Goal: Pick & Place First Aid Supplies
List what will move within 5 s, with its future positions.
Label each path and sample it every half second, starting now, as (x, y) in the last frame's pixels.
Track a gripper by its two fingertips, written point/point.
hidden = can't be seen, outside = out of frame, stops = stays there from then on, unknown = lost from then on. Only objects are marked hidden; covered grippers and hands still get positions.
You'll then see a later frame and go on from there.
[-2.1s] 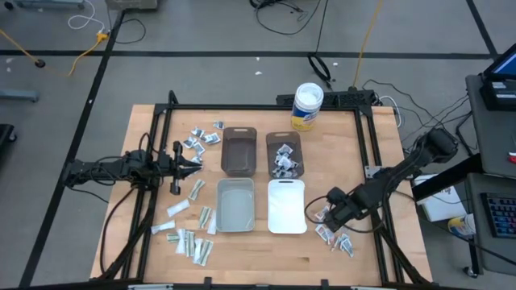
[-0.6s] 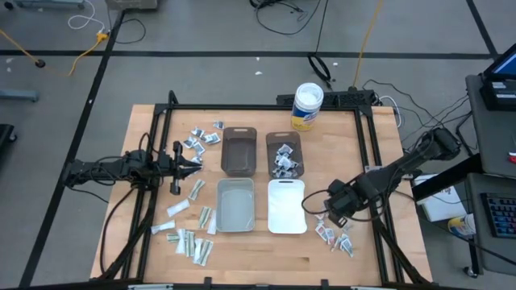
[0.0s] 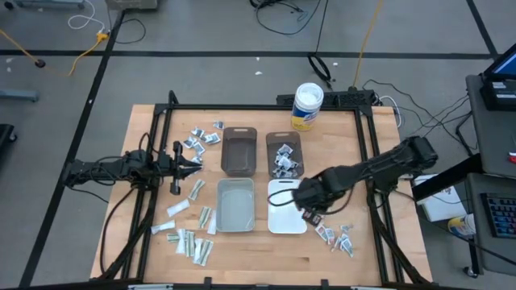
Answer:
robot's right gripper: (319, 204)/(319, 204) (294, 207)/(294, 207) (288, 212)/(289, 209) (291, 212)/(294, 202) (308, 205)/(312, 197) (336, 219)/(340, 210) (348, 227)/(351, 218) (351, 231)/(352, 222) (349, 231)/(350, 222) (349, 228)/(349, 228) (351, 219)/(351, 219)

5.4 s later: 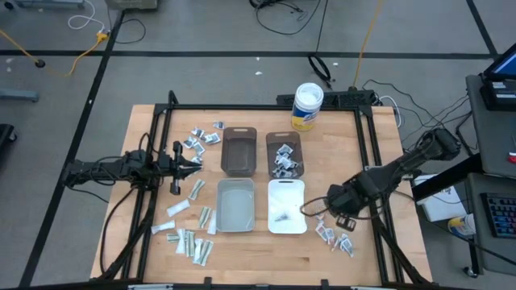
robot's right gripper: (348, 210)/(348, 210) (309, 203)/(309, 203) (294, 205)/(294, 204) (291, 211)/(292, 200) (295, 206)/(296, 195) (320, 204)/(322, 194) (327, 205)/(328, 195) (326, 213)/(325, 203) (323, 212)/(321, 202) (323, 212)/(323, 211) (329, 207)/(329, 207)

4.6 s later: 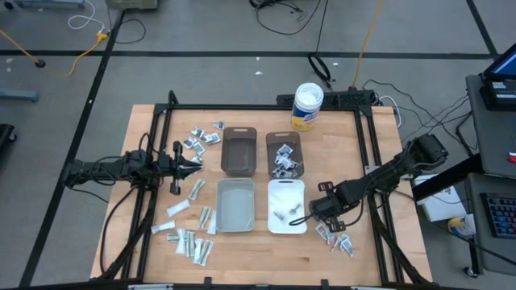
red and white sachet: hidden (325, 216) (319, 215) (297, 213) (285, 217) stops
robot's right gripper: (324, 211)/(324, 211) (330, 206)/(330, 206) (325, 209)/(325, 209) (297, 205)/(297, 205) (294, 209)/(294, 209) (290, 213)/(290, 211) (295, 214)/(294, 204) (311, 210)/(316, 203) (321, 209)/(329, 205) (315, 212)/(323, 209) (317, 219)/(325, 217)

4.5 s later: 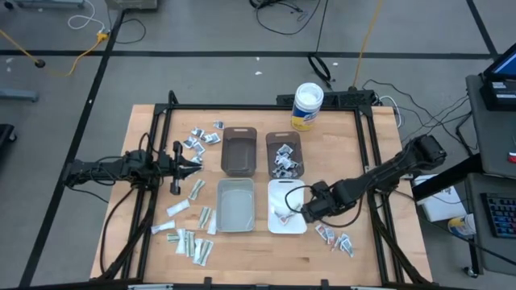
red and white sachet: (323, 219) hidden hidden hidden hidden hidden hidden hidden hidden hidden (283, 210)
robot's right gripper: (315, 212)/(323, 209) (317, 219)/(325, 217) (319, 223)/(324, 222) (325, 218)/(325, 218) (329, 212)/(329, 212) (305, 207)/(305, 207) (293, 205)/(293, 205) (288, 207)/(289, 206) (288, 211)/(290, 202) (300, 210)/(305, 202) (320, 221)/(327, 214)

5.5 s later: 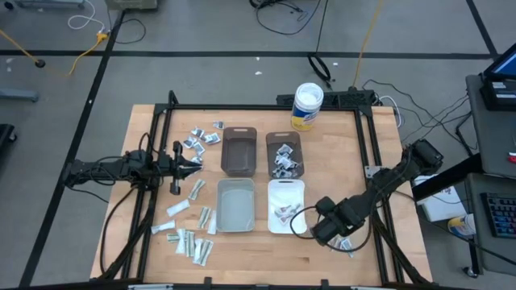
robot's right gripper: (327, 229)/(335, 223) (324, 235)/(332, 229) (327, 233)/(332, 230) (329, 231)/(330, 231) (334, 223)/(335, 223) (330, 221)/(330, 220) (329, 223)/(332, 220) (337, 220)/(337, 220) (340, 215)/(340, 215) (311, 206)/(311, 206) (291, 201)/(291, 201)

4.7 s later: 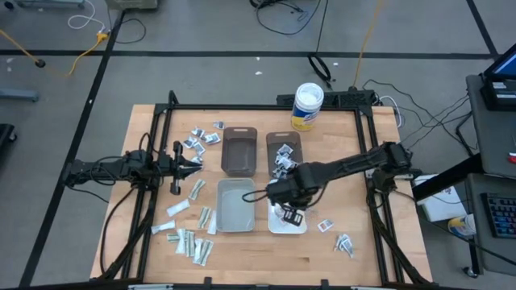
robot's right gripper: (299, 203)/(299, 203) (287, 205)/(287, 205) (285, 205)/(286, 201) (293, 211)/(294, 201) (316, 212)/(319, 203) (330, 215)/(333, 206) (328, 222)/(332, 214) (327, 223)/(329, 217) (333, 216)/(333, 216) (338, 206)/(338, 206) (316, 204)/(316, 204)

